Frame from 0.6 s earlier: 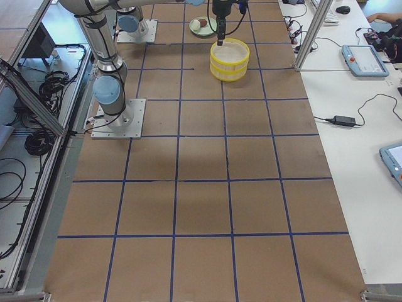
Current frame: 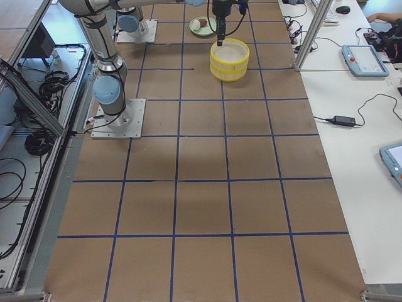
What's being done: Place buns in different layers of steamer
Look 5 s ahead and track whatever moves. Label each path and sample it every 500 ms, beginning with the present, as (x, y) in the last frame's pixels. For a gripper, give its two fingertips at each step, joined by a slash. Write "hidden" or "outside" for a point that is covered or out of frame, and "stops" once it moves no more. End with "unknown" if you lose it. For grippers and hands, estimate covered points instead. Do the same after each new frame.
yellow steamer layer: (230, 55) (230, 55) (230, 55) (230, 55) (229, 55) (230, 60) (233, 74) (231, 83) (229, 93) (230, 89) (231, 81)
right gripper: (220, 47)/(220, 43) (227, 55)/(227, 51) (234, 64)/(234, 59) (234, 66)/(234, 62) (232, 67)/(232, 64) (234, 73)/(234, 71) (239, 88)/(239, 86) (238, 99)/(239, 96) (238, 110)/(238, 107) (237, 105)/(238, 103) (237, 95)/(238, 93)
left gripper: outside outside outside outside outside (198, 23)/(199, 18) (199, 21)/(200, 18) (211, 28)/(212, 24) (224, 35)/(223, 31) (227, 39)/(226, 35) (226, 42)/(226, 37)

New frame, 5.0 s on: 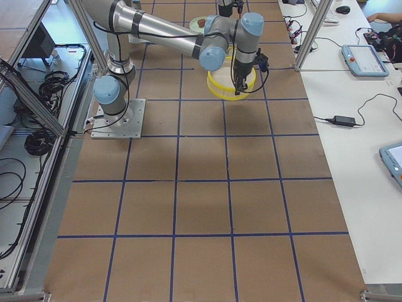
yellow steamer layer: (231, 81) (232, 71) (232, 62) (233, 54) stops
brown bun: (202, 23) hidden hidden hidden hidden hidden hidden hidden (234, 41) (235, 44) (235, 44)
right gripper: (237, 95)/(238, 93) (236, 85)/(236, 82) (234, 74)/(234, 72) (232, 65)/(232, 63) (231, 65)/(231, 63) (229, 66)/(229, 63) (228, 64)/(228, 60) (225, 56)/(225, 52) (224, 49)/(224, 46) stops
left gripper: (226, 42)/(226, 37) (218, 35)/(218, 31) (210, 29)/(210, 25) (204, 24)/(204, 20) (206, 21)/(206, 17) (214, 23)/(214, 20) (222, 27)/(222, 24) (229, 35)/(229, 31) (234, 42)/(233, 38) (235, 45)/(234, 40) outside

